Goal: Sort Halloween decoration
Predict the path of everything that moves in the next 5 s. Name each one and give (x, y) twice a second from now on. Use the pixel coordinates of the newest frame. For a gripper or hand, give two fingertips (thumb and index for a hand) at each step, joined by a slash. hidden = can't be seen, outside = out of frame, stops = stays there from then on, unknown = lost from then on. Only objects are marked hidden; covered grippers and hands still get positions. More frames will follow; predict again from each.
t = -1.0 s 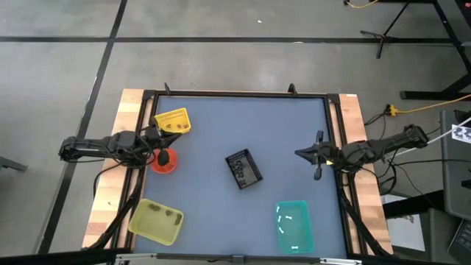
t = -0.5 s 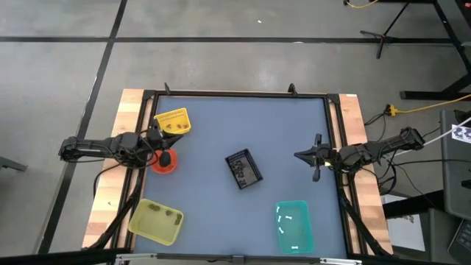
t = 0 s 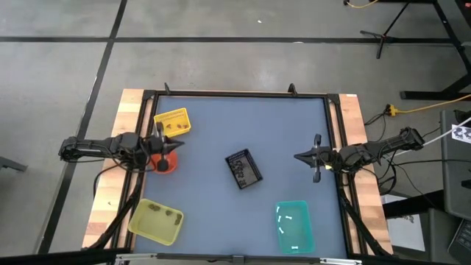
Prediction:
hand on the left: outside outside outside outside outside outside outside outside outside (48, 69)/(56, 76) (95, 65)/(100, 72)
hand on the right: outside outside outside outside outside outside outside outside (3, 54)/(8, 54) (40, 54)/(47, 55) (115, 44)/(122, 46)
robot's right gripper: (294, 157)/(294, 157) (294, 156)/(294, 156) (294, 156)/(294, 156) (296, 146)/(296, 146) (298, 141)/(298, 141) (298, 141)/(298, 141) (296, 147)/(296, 146) (295, 153)/(295, 153) (295, 150)/(295, 149) stops

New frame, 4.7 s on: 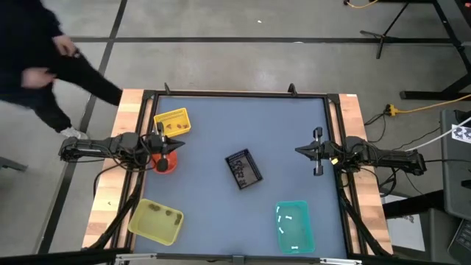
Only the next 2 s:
hand on the left: (48, 69)/(56, 76) (126, 63)/(130, 69) (203, 57)/(204, 63) (277, 54)/(274, 60) (332, 66)/(329, 71)
hand on the right: (64, 54)/(72, 55) (148, 38)/(155, 40) (233, 23)/(238, 25) (300, 10)/(305, 13) outside
robot's left gripper: (185, 143)/(185, 143) (185, 148)/(185, 148) (186, 153)/(186, 153) stops

